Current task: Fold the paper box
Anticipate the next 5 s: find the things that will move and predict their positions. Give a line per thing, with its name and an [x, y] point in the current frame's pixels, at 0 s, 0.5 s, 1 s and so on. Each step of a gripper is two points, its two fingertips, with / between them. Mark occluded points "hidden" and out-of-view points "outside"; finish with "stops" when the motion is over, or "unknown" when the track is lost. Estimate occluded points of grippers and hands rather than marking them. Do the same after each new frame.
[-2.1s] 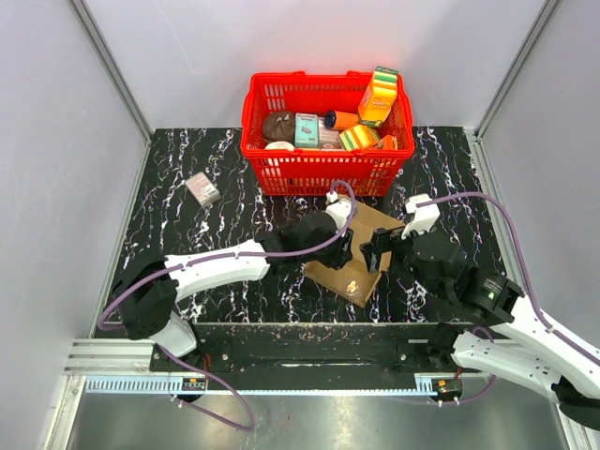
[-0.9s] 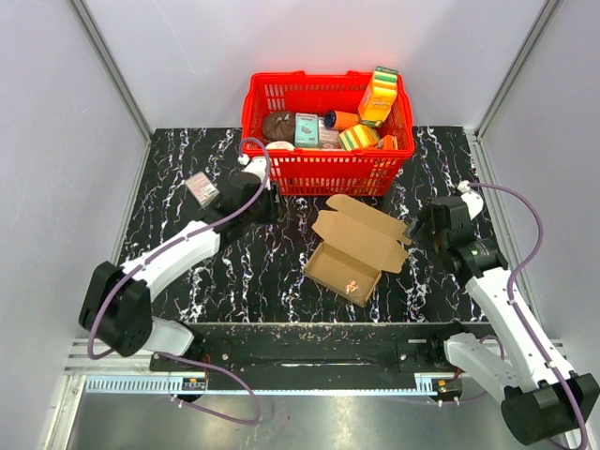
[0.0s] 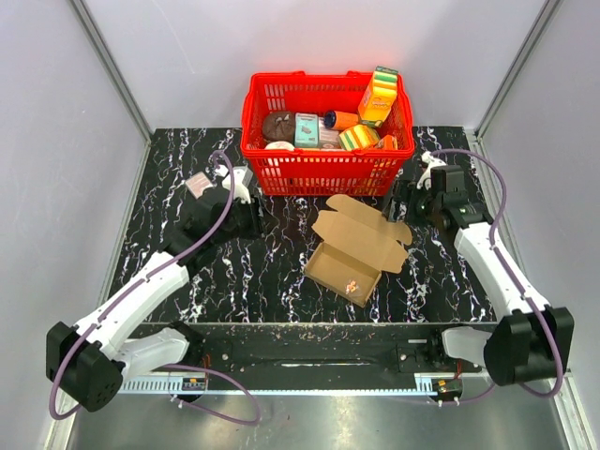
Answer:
brown cardboard box: [356, 251] [355, 251] [355, 251] [350, 252] [343, 254] [339, 249] [331, 257] [326, 267] [326, 263] stops
left gripper: [264, 236]/[275, 222] [264, 237]/[275, 223] [264, 237]/[276, 224] [262, 239]/[272, 224] [258, 242]/[267, 225] [249, 236]/[262, 221] [244, 235]/[257, 222] [244, 242]/[256, 228] [244, 246]/[256, 232] [246, 249]/[257, 236] [254, 255]/[269, 243]
right gripper: [391, 221]/[384, 213] [388, 222]/[377, 215] [384, 222]/[370, 217] [379, 224]/[363, 220] [372, 227]/[354, 223] [369, 225]/[347, 220] [359, 230]/[335, 229] [348, 237]/[325, 239] [347, 235]/[322, 231] [348, 233]/[325, 224] [368, 236]/[353, 224]

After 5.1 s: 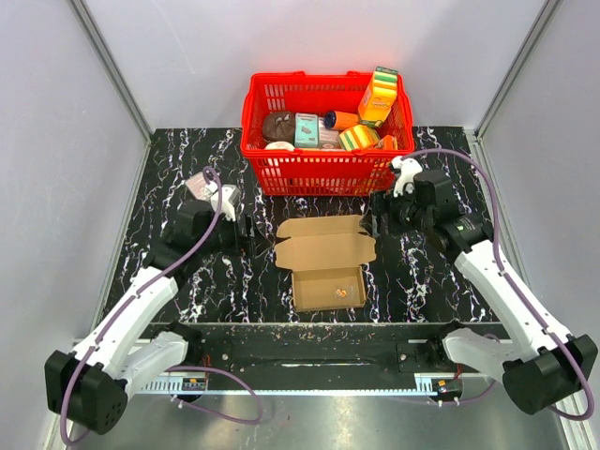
left gripper: [256, 257]/[272, 245] [267, 259]/[281, 248] [277, 261]/[288, 251] [277, 258]/[290, 250] [278, 257]/[291, 249] [278, 256]/[291, 249] [276, 260]/[287, 253] [275, 260]/[286, 253] [276, 256]/[285, 249] stops
right gripper: [374, 237]/[361, 224] [371, 243]/[359, 233] [369, 247]/[357, 241] [370, 247]/[358, 242] stops

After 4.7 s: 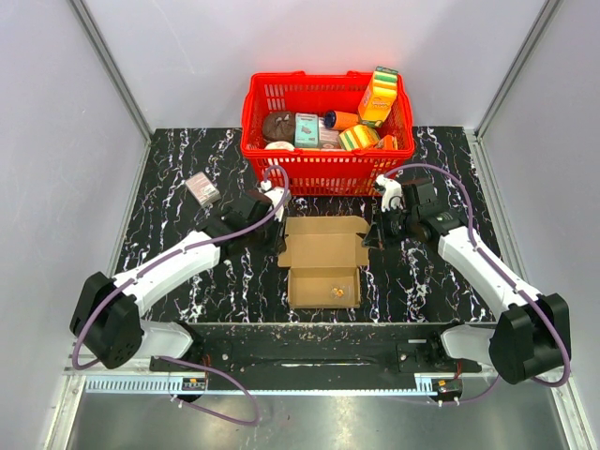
left gripper: [278, 255]/[286, 248] [278, 254]/[285, 248] [280, 251]/[287, 246] [281, 259]/[285, 251] [282, 267]/[284, 256] [284, 271]/[284, 259] [287, 270]/[287, 257] [290, 268]/[289, 254] [293, 267]/[291, 254] [295, 274]/[293, 263] [295, 279]/[293, 269]
right gripper: [371, 247]/[362, 244] [371, 247]/[362, 244] [371, 247]/[362, 243] [365, 250]/[358, 243] [359, 254]/[353, 243] [357, 258]/[352, 244] [361, 260]/[356, 246] [365, 263]/[361, 248] [366, 266]/[362, 251] [366, 270]/[361, 255] [366, 278]/[362, 265]

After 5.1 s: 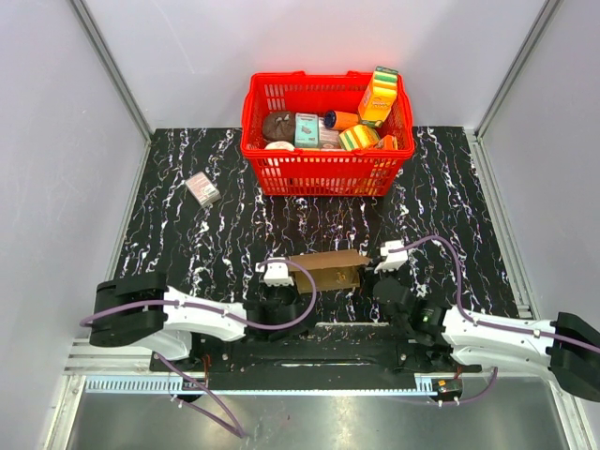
left gripper: [295, 280]/[292, 271] [300, 288]/[297, 277] [296, 300]/[294, 288] [295, 347]/[306, 320] [276, 331]/[290, 294] [259, 314]/[272, 275] [304, 290]/[305, 274] [309, 281]/[314, 263] [312, 276]/[323, 254] [315, 273]/[331, 248] [319, 279]/[332, 257]

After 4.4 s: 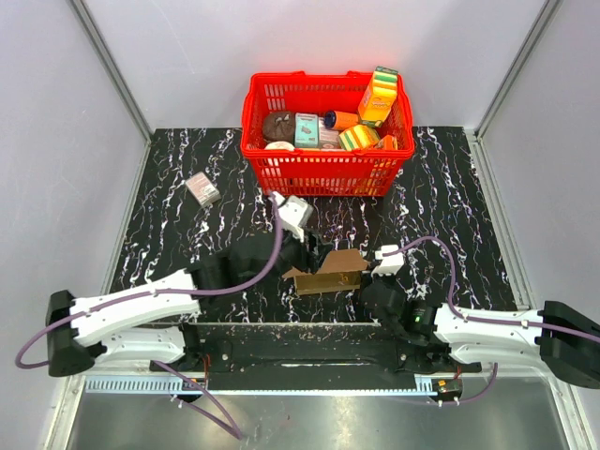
left gripper: [315, 272]/[331, 247] [319, 278]/[332, 256] [323, 284]/[334, 265] [324, 287]/[334, 270] [324, 291]/[335, 273] [327, 294]/[338, 277] [325, 290]/[335, 273] [302, 294]/[309, 275] [275, 300]/[280, 281] [280, 303]/[283, 287] [287, 299]/[291, 283]
right gripper: [364, 284]/[362, 271] [362, 285]/[361, 271] [361, 286]/[361, 272] [367, 286]/[364, 271] [374, 287]/[368, 270] [373, 286]/[369, 269] [364, 289]/[362, 268] [364, 278]/[359, 263] [369, 264]/[361, 256] [378, 258]/[371, 251] [373, 260]/[365, 252]

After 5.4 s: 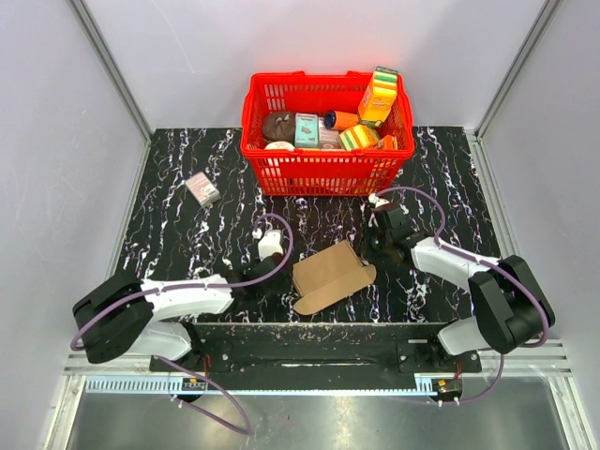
brown cardboard box: [332, 278] [325, 268] [320, 261] stops
left gripper: [288, 289]/[292, 275] [288, 271]/[294, 254] [283, 256]/[290, 239] [272, 259]/[277, 239] [269, 263]/[274, 242] [271, 267]/[279, 248] [274, 269]/[283, 252] [277, 284]/[288, 271] [282, 286]/[294, 273] [282, 289]/[287, 266] [285, 288]/[289, 265]
right gripper: [370, 262]/[362, 254] [370, 260]/[361, 253] [370, 258]/[363, 250] [368, 255]/[361, 242] [367, 253]/[360, 236] [367, 251]/[359, 231] [366, 251]/[357, 234] [353, 268]/[342, 257] [352, 274]/[342, 266] [351, 277]/[341, 270] [348, 278]/[337, 272]

